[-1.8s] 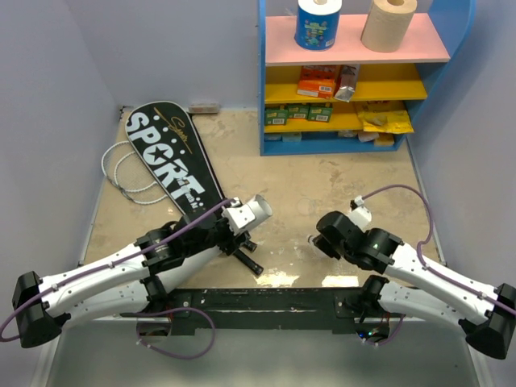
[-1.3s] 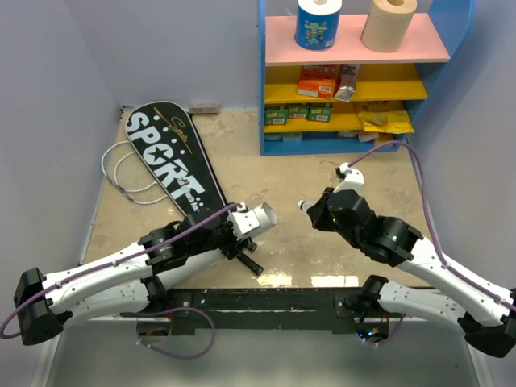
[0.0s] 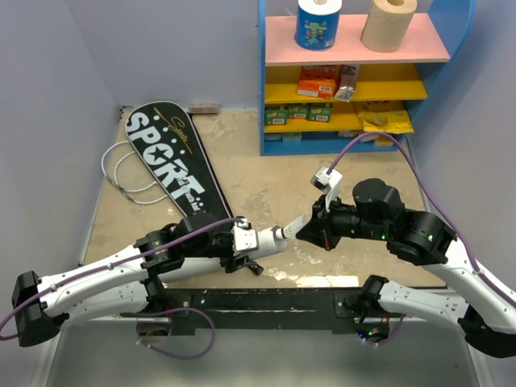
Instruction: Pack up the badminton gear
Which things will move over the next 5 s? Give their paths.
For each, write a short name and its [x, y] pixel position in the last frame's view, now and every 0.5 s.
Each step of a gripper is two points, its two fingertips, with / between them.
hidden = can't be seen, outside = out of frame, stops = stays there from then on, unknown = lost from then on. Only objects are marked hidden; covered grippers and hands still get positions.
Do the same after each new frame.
white shuttlecock: [292, 229] [282, 233] hidden hidden hidden hidden hidden hidden hidden hidden hidden
robot's right gripper: [296, 234]/[296, 234] [284, 240]/[284, 240] [268, 246]/[268, 246] [259, 248]/[261, 245] [275, 238]/[286, 228] [305, 214]/[326, 213] [296, 209]/[316, 207] [289, 208]/[305, 206] [292, 209]/[301, 208] [296, 207]/[296, 207] [297, 200]/[297, 200]

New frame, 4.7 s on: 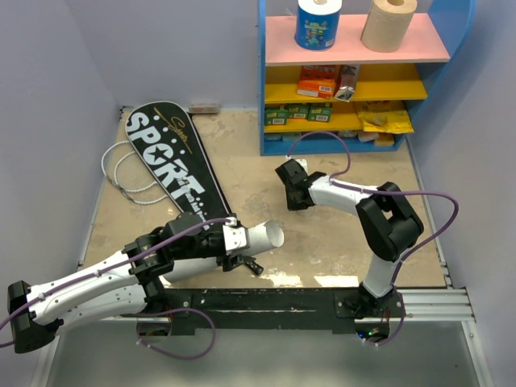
robot's left gripper: [252, 234]/[256, 258] [252, 233]/[257, 256] [252, 230]/[257, 253] [251, 229]/[257, 252] [251, 229]/[257, 252] [250, 229]/[256, 252] [250, 230]/[256, 253] [245, 235]/[250, 258] [245, 233]/[251, 256] [247, 230]/[253, 253] [239, 229]/[246, 251]
robot's right gripper: [296, 207]/[296, 207] [297, 191]/[297, 191] [301, 199]/[301, 199] [290, 222]/[290, 221] [273, 231]/[273, 230] [271, 229]/[271, 228] [267, 233]/[268, 231] [261, 235]/[264, 230] [262, 224]/[267, 219] [272, 227]/[274, 225] [265, 232]/[265, 232]

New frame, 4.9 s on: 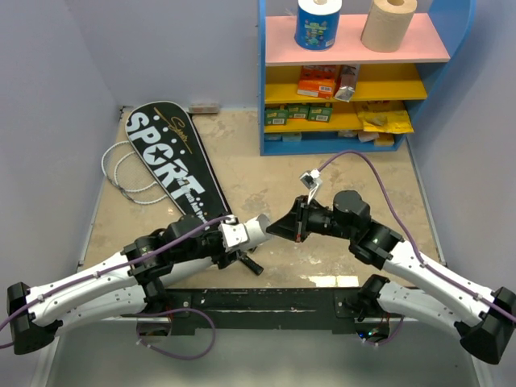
white shuttlecock tube: [214, 253] [215, 239] [215, 205] [180, 180] [142, 181] [126, 190] [108, 203] [107, 212] stops
robot's left gripper: [240, 230]/[247, 252] [237, 217]/[247, 238] [238, 168]/[255, 189] [177, 130]/[201, 141] [131, 150]/[153, 151] [102, 167]/[122, 166] [85, 175]/[113, 168] [138, 135]/[167, 133] [175, 184]/[201, 185] [182, 202]/[207, 201] [183, 194]/[207, 195]
robot's right gripper: [266, 231]/[266, 231] [279, 222]/[279, 222] [300, 203]/[301, 203] [289, 207]/[290, 206] [275, 219]/[276, 219] [272, 233]/[273, 232] [262, 233]/[267, 232] [264, 233]/[271, 230] [263, 233]/[272, 230] [256, 232]/[266, 230] [218, 208]/[234, 205]

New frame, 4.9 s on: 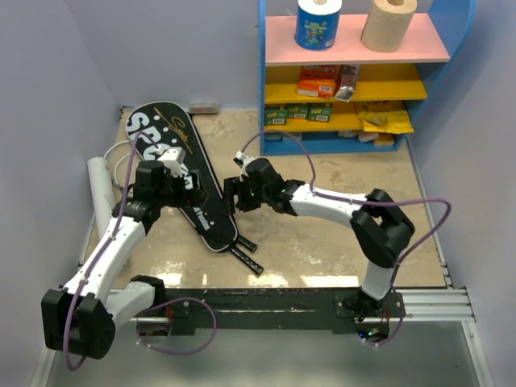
black SPORT racket bag: [180, 169] [180, 169] [180, 170] [191, 166] [205, 186] [203, 191] [200, 195] [199, 198] [201, 197] [197, 188] [181, 172]
robot's left gripper: [183, 194]/[207, 195] [186, 198]/[210, 202] [188, 197]/[211, 202] [183, 196]/[208, 200] [168, 183]/[195, 182] [176, 194]/[202, 192] [188, 196]/[213, 197] [191, 202]/[216, 207] [205, 207]/[205, 207] [200, 189]/[201, 189] [183, 174]/[184, 174]
robot's right gripper: [219, 209]/[235, 206] [215, 202]/[228, 200] [214, 205]/[216, 204] [214, 191]/[214, 191] [208, 235]/[208, 235] [199, 242]/[199, 242] [198, 242]/[198, 242] [199, 241]/[199, 241] [199, 240]/[199, 240] [208, 228]/[230, 220] [238, 217]/[261, 204]

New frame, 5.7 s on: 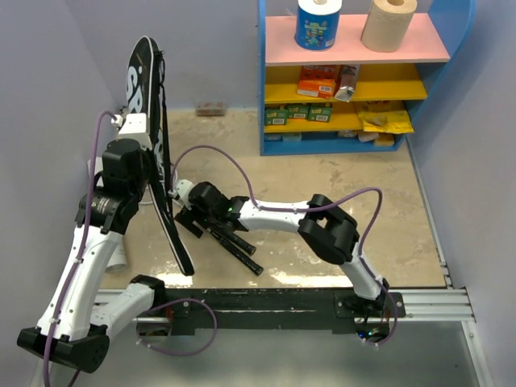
white shuttlecock tube: [106, 213] [108, 215] [106, 222] [104, 229] stops
black SPORT racket bag: [157, 147] [157, 149] [157, 152] [158, 153] [165, 163] [178, 187] [192, 185] [205, 181] [207, 188] [204, 192] [204, 192]
badminton racket: [175, 197] [178, 196] [187, 196] [220, 200] [258, 203] [276, 199] stops
badminton racket: [185, 210] [187, 210] [196, 211] [232, 214] [273, 216] [287, 214] stops
robot's left gripper: [152, 161]/[153, 161] [150, 164]/[150, 164] [150, 166]/[151, 166] [151, 168]/[152, 168] [158, 169]/[158, 169] [173, 190]/[174, 190] [188, 185]/[189, 185] [204, 180]/[205, 180] [214, 193]/[220, 197] [207, 193]/[216, 198] [206, 200]/[215, 205]
robot's right gripper: [190, 226]/[203, 206] [190, 221]/[198, 209] [203, 218]/[204, 217] [246, 218]/[247, 216] [277, 222]/[278, 221] [289, 218]/[301, 212] [286, 214]/[301, 207] [276, 217]/[290, 212] [242, 211]/[253, 209] [226, 215]/[238, 215] [232, 212]/[244, 211]

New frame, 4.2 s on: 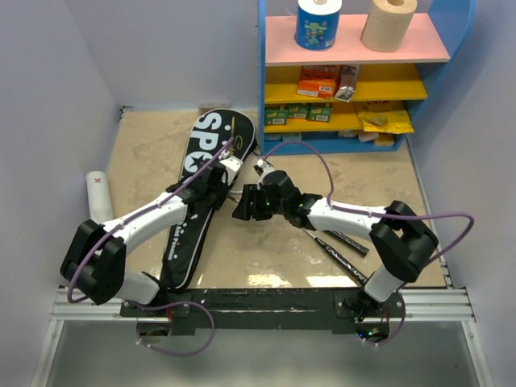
robot's left gripper: [212, 193]/[221, 198] [206, 197]/[214, 202] [206, 205]/[214, 209] [205, 217]/[213, 222] [201, 221]/[208, 224] [201, 221]/[201, 221] [196, 206]/[196, 206] [193, 191]/[193, 191] [197, 198]/[197, 198] stops
robot's right gripper: [233, 215]/[244, 214] [227, 214]/[239, 213] [235, 216]/[247, 215] [238, 221]/[251, 220] [237, 221]/[250, 220] [239, 223]/[252, 222] [253, 199]/[271, 196] [284, 203]/[301, 195] [287, 210]/[301, 202] [288, 207]/[301, 200] [287, 203]/[301, 196]

